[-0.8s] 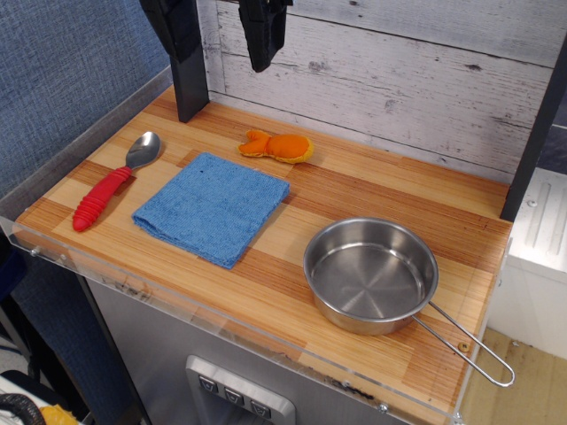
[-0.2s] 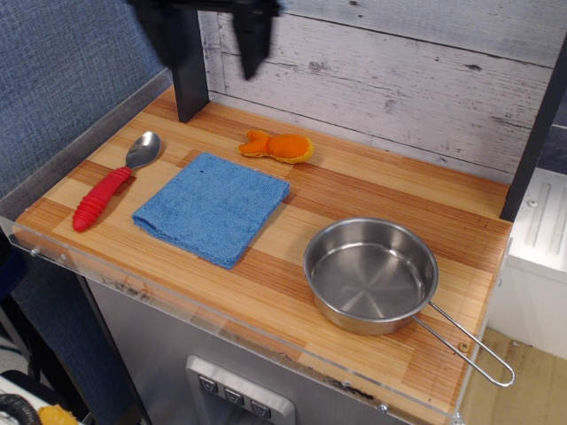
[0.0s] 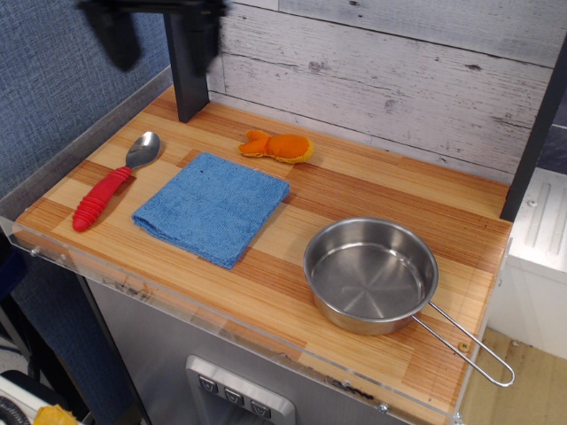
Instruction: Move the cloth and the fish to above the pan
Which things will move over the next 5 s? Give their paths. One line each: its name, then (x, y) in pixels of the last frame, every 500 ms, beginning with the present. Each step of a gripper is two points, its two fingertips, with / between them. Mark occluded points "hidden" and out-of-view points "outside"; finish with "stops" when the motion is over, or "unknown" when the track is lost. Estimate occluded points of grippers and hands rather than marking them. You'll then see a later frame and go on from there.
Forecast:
blue folded cloth: (212, 208) (212, 208) (212, 208) (212, 208) (214, 208) (229, 204) (280, 205) (349, 205) (387, 211) (395, 221) (393, 223)
orange plush fish: (278, 147) (278, 147) (278, 147) (278, 147) (278, 147) (278, 147) (322, 147) (387, 154) (426, 162) (437, 165) (437, 165)
steel pan with wire handle: (373, 278) (373, 278) (373, 278) (373, 278) (373, 278) (373, 278) (373, 278) (398, 290) (414, 306) (411, 326) (408, 331)
black robot gripper: (124, 70)/(200, 75) (136, 109)/(206, 115) (154, 151)/(218, 157) (171, 185)/(231, 191) (181, 202)/(238, 209) (197, 199)/(253, 209) (247, 199)/(302, 212) (315, 199)/(371, 213) (353, 204)/(409, 221) (357, 197)/(420, 212) (346, 145)/(414, 156)

